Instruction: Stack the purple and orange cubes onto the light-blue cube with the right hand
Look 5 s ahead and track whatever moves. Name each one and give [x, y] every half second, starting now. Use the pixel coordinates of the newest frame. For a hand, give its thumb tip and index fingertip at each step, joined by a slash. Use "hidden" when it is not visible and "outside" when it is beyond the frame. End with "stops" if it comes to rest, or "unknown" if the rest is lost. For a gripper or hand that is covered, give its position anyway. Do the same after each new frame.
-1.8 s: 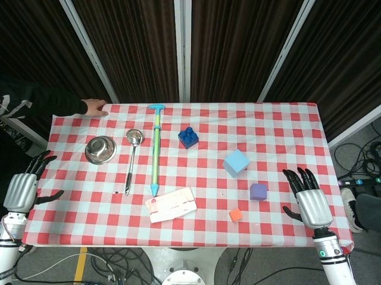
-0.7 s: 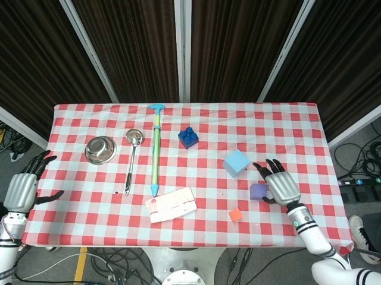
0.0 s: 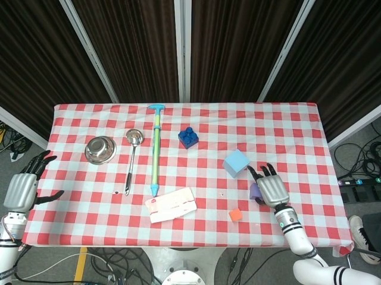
purple cube: [258, 191] [259, 181] [255, 167] [247, 160] [243, 158] [240, 158] stops
right robot hand: [256, 198]/[248, 166] [256, 189]/[247, 155] [255, 175]/[236, 144] [248, 167]/[225, 140] [244, 166]/[220, 140] [241, 165]/[216, 141] [240, 164]/[215, 141] stops

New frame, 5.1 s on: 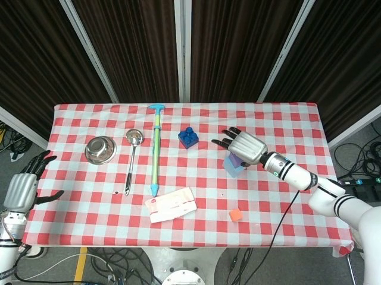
orange cube: [236, 215] [236, 215] [236, 215] [236, 215] [236, 215] [236, 213] [232, 188] [238, 163] [245, 153] stops
right robot hand: [241, 164]/[212, 141] [236, 189]/[207, 165] [247, 216]/[224, 188] [244, 220]/[221, 193] [240, 221]/[217, 196] [237, 219]/[215, 194] [233, 194]/[213, 164] [238, 169]/[219, 136] [245, 159]/[228, 126] stops
human hand: outside outside outside [1, 158]/[3, 156] [2, 143]/[6, 140] [2, 158]/[6, 157] outside [7, 159]/[12, 159] [11, 150]/[16, 149] [4, 164]/[9, 163] [3, 167]/[8, 166]

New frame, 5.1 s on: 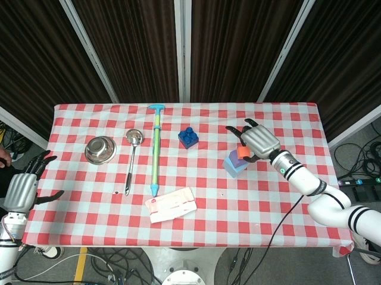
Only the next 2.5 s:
human hand: [4, 166]/[8, 166] [8, 156]/[13, 156] [4, 163]/[9, 162] [2, 168]/[6, 167] [4, 163]/[9, 162] [3, 162]/[8, 159]

